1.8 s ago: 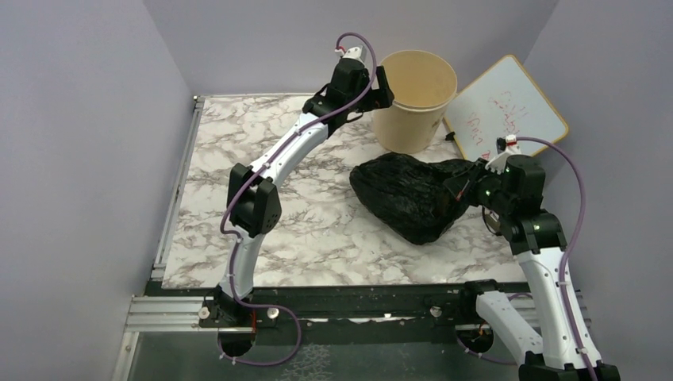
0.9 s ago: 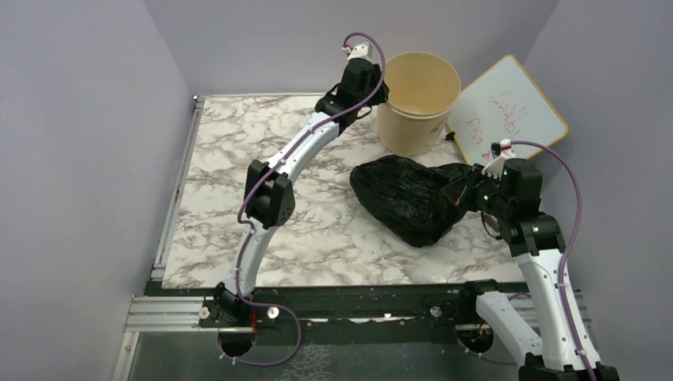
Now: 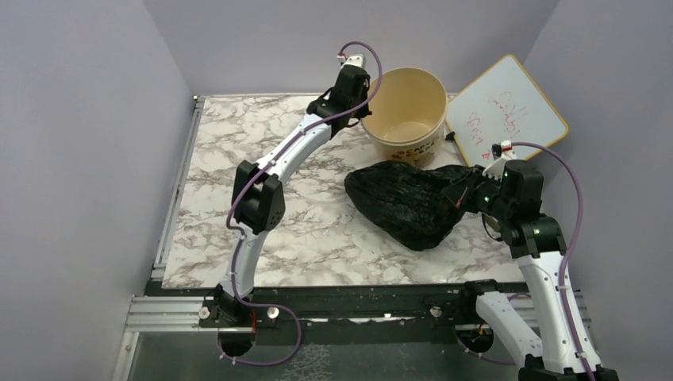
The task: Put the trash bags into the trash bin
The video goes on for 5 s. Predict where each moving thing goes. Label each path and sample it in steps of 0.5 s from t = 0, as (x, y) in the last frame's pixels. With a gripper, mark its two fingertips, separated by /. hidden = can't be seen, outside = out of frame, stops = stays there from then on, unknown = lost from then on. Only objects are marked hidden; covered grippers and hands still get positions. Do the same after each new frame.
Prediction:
beige trash bin: (405, 116) (368, 130) (342, 157) (337, 166) (332, 175) (328, 175) stops
black trash bag: (409, 201) (405, 209) (431, 212) (431, 209) (430, 207) (429, 205) (427, 204) (426, 201) (426, 200) (427, 202) (428, 206)
robot's left gripper: (362, 105)/(362, 105) (327, 114)/(327, 114) (302, 132)/(302, 132) (295, 149)/(298, 149) (284, 155)/(295, 156) (283, 157)/(284, 157) (278, 161)/(278, 161) (269, 150)/(292, 147) (299, 162)/(320, 169) (366, 213)/(386, 238) (374, 223)/(396, 250)
robot's right gripper: (445, 189)/(445, 189) (455, 181)/(455, 181) (472, 170)/(472, 170) (471, 166)/(471, 166) (468, 163)/(468, 163) (465, 161)/(465, 161) (461, 160)/(461, 160) (465, 149)/(465, 149) (462, 156)/(462, 156) (456, 161)/(456, 161) (466, 159)/(466, 159)

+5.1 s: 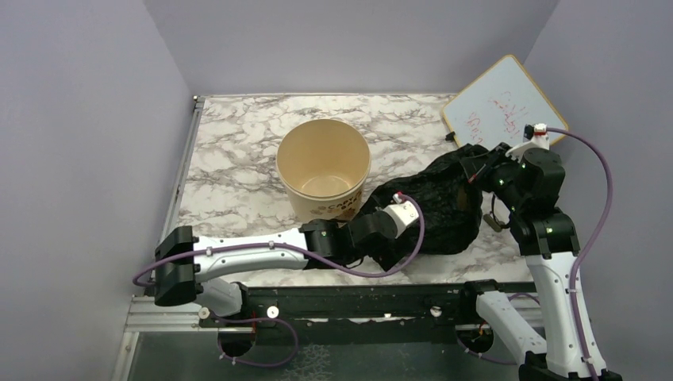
black trash bag: (428, 206) (433, 204) (450, 217) (442, 216) (438, 205) (444, 177) (449, 149) (438, 127) (403, 117) (360, 128) (349, 130)
robot's left gripper: (376, 223)/(398, 250) (394, 236)/(396, 239) (399, 223)/(399, 223) (384, 225)/(397, 241) (391, 225)/(408, 252) (408, 235)/(408, 235) (416, 174)/(416, 174) (374, 141)/(374, 141) (350, 122)/(350, 122) (310, 151)/(310, 151) (285, 164)/(298, 164)
robot's right gripper: (465, 159)/(466, 159) (478, 156)/(479, 156) (481, 158)/(482, 158) (474, 161)/(474, 161) (469, 168)/(469, 168) (465, 173)/(465, 173) (482, 125)/(482, 125) (434, 116)/(434, 116) (411, 107)/(411, 107) (357, 104)/(357, 104) (326, 99)/(326, 99)

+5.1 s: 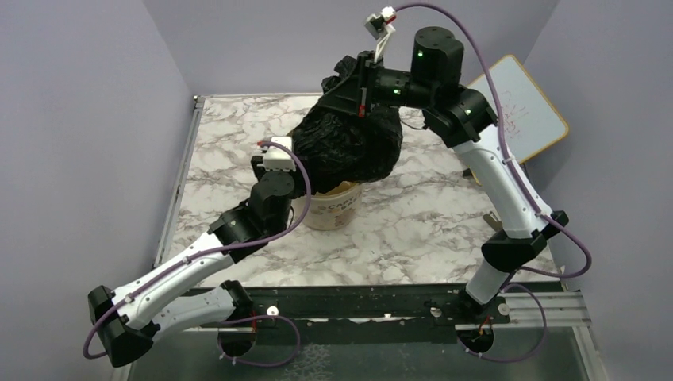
black trash bag: (347, 130) (341, 137) (331, 141) (322, 142) (323, 144) (323, 146) (323, 146) (322, 143) (327, 148) (322, 144) (321, 145)
robot's left gripper: (278, 164)/(304, 165) (262, 162)/(300, 169) (241, 172)/(280, 172) (228, 179)/(265, 170) (226, 177)/(261, 167) (227, 177)/(262, 167) (229, 165)/(265, 156) (264, 142)/(297, 144) (273, 140)/(305, 142) (293, 143)/(320, 144) (296, 156)/(314, 151)
robot's right gripper: (319, 102)/(319, 102) (295, 118)/(295, 118) (269, 133)/(269, 133) (258, 134)/(258, 134) (263, 147)/(263, 147) (273, 117)/(273, 117) (300, 133)/(310, 131) (346, 107)/(368, 98) (367, 155)/(387, 151) (351, 154)/(365, 148) (341, 161)/(352, 155)

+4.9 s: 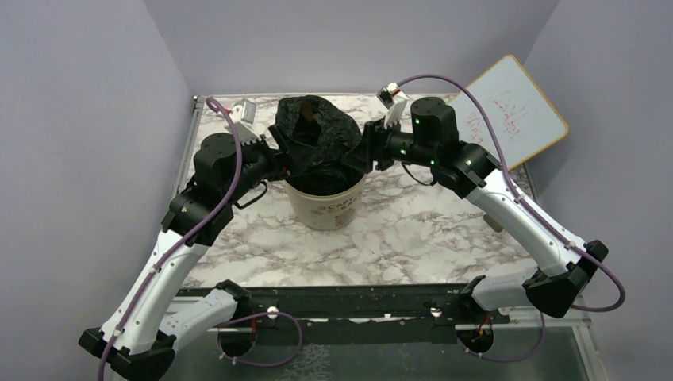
black trash bag: (321, 144) (319, 145) (316, 145) (313, 145) (316, 145) (318, 146) (320, 149) (322, 154) stops
robot's left gripper: (294, 153)/(315, 149) (302, 147)/(303, 146) (284, 130)/(284, 130) (283, 141)/(283, 141) (297, 134)/(297, 134) (296, 136)/(296, 136) (294, 141)/(294, 141) (296, 143)/(296, 143) (305, 148)/(305, 148) (303, 148)/(303, 148) (305, 164)/(305, 164)
robot's right gripper: (342, 159)/(354, 153) (342, 162)/(354, 154) (364, 123)/(384, 117) (328, 150)/(341, 146) (333, 173)/(345, 169) (341, 136)/(356, 130) (317, 97)/(326, 95) (323, 146)/(329, 144) (329, 118)/(344, 114) (338, 143)/(344, 142) (326, 166)/(331, 164)

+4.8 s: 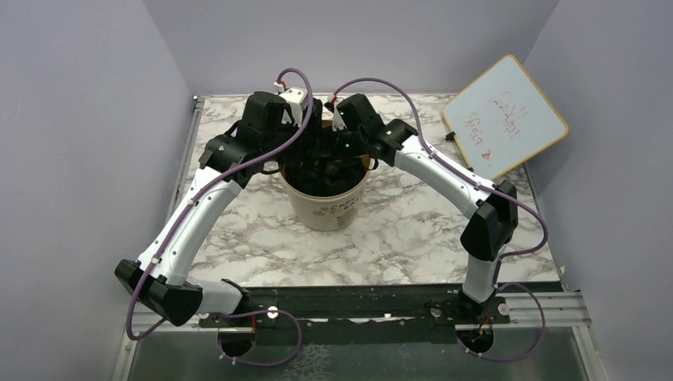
robot's left gripper: (304, 151)/(304, 151) (306, 171)/(306, 171) (309, 179)/(309, 179) (308, 151)/(308, 151) (300, 155)/(300, 155) (289, 144)/(311, 151) (265, 156)/(296, 161) (244, 160)/(280, 161) (237, 168)/(267, 163) (241, 179)/(270, 170) (246, 180)/(273, 170)
robot's right gripper: (325, 164)/(330, 162) (326, 165)/(332, 163) (326, 179)/(332, 177) (328, 147)/(341, 143) (331, 160)/(343, 155) (350, 149)/(366, 143) (369, 143)/(387, 133) (301, 145)/(317, 132) (293, 151)/(311, 140) (282, 156)/(298, 147) (276, 162)/(289, 155)

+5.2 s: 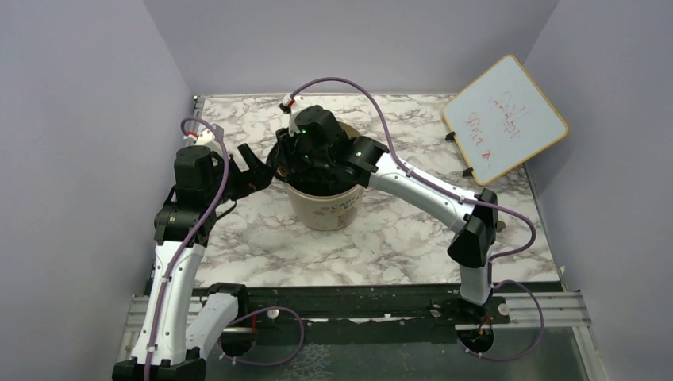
beige trash bin: (325, 174) (325, 174) (325, 174) (328, 176) (333, 177) (340, 174) (345, 176) stops
black trash bag: (313, 159) (314, 155) (317, 154) (325, 157) (334, 158) (340, 153) (348, 152) (347, 157) stops
robot's left gripper: (247, 179)/(273, 170) (259, 177)/(283, 168) (276, 173)/(287, 168) (278, 165)/(287, 163) (291, 159)/(294, 159) (295, 148)/(298, 147) (301, 157)/(303, 155) (297, 160)/(302, 157) (295, 151)/(301, 148) (293, 154)/(302, 152) (294, 149)/(295, 149)
robot's right gripper: (277, 161)/(285, 156) (288, 148)/(291, 146) (315, 133)/(315, 133) (367, 129)/(367, 129) (377, 147)/(377, 147) (388, 143)/(388, 143) (393, 145)/(393, 145) (395, 153)/(396, 153) (396, 153)/(396, 153) (399, 151)/(400, 151) (401, 150)/(402, 150)

